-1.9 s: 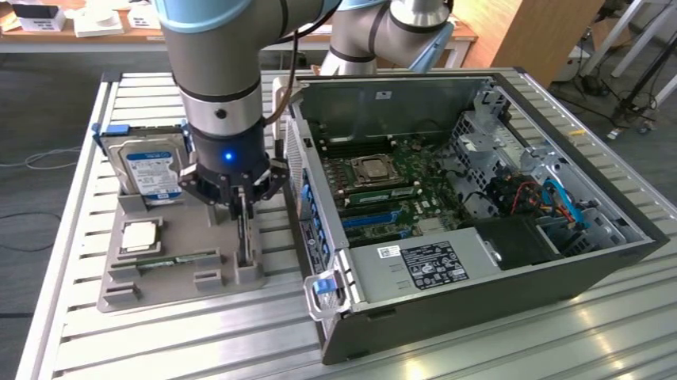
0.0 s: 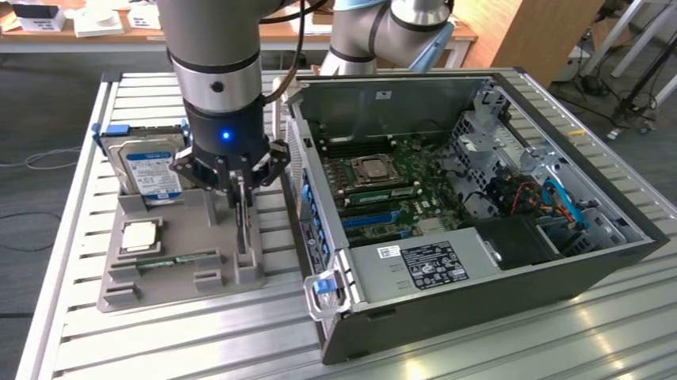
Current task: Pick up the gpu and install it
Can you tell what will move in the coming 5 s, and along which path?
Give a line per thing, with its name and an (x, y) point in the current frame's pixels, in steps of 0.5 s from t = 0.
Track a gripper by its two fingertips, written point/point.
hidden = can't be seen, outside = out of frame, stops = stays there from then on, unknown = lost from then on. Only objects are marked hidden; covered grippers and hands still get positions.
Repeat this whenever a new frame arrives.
graphics card: (241, 212) (240, 207) (240, 202) (239, 197) (239, 196) (239, 195) (239, 194) (238, 190) (238, 185) (237, 177) (237, 169)
gripper: (248, 200)/(235, 201) (248, 196)/(234, 197) (247, 191)/(233, 192) (247, 187)/(233, 188) (246, 187)/(233, 188) (246, 186)/(233, 187) (246, 184)/(233, 185) (246, 179)/(232, 180) (245, 174)/(231, 174) (244, 167)/(230, 167) (243, 160)/(229, 161)

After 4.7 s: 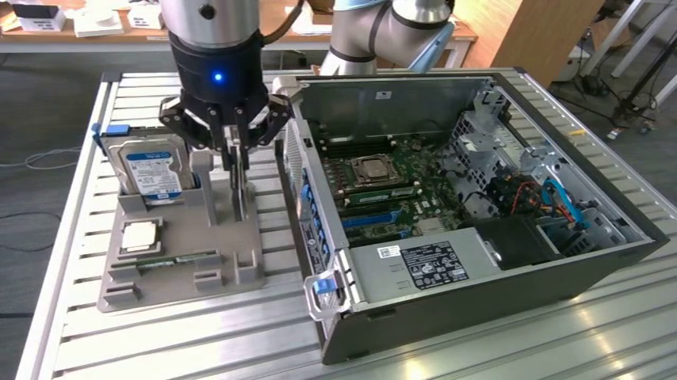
graphics card: (237, 174) (236, 166) (235, 156) (234, 145) (232, 133) (231, 121) (230, 114) (230, 111) (238, 110) (252, 109) (267, 109)
gripper: (244, 164)/(230, 165) (243, 157)/(229, 158) (242, 148)/(228, 149) (241, 138)/(226, 139) (240, 127)/(224, 127) (239, 114)/(223, 115) (238, 104)/(222, 104) (238, 103)/(222, 103) (244, 103)/(228, 103) (257, 102)/(241, 102) (270, 101)/(254, 102)

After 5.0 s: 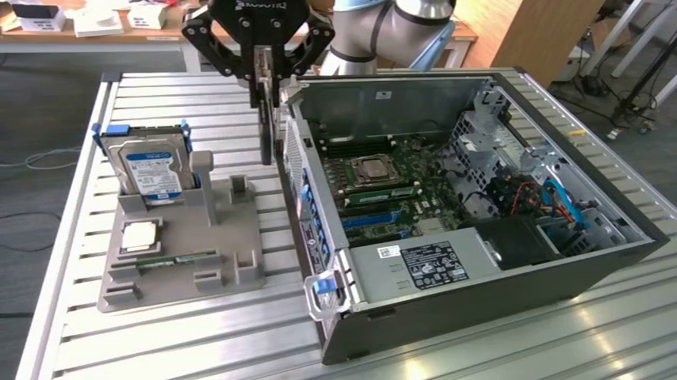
graphics card: (267, 109) (282, 108) (298, 107) (314, 106) (330, 105) (346, 104) (363, 104) (379, 103) (396, 102) (409, 102) (423, 101)
gripper: (270, 101)/(254, 102) (286, 101)/(270, 101) (301, 100)/(286, 100) (316, 99)/(301, 99) (331, 99)/(317, 99) (346, 98)/(332, 98) (363, 97)/(349, 97) (379, 96)/(366, 96) (396, 94)/(383, 95) (412, 93)/(400, 93) (426, 92)/(414, 92)

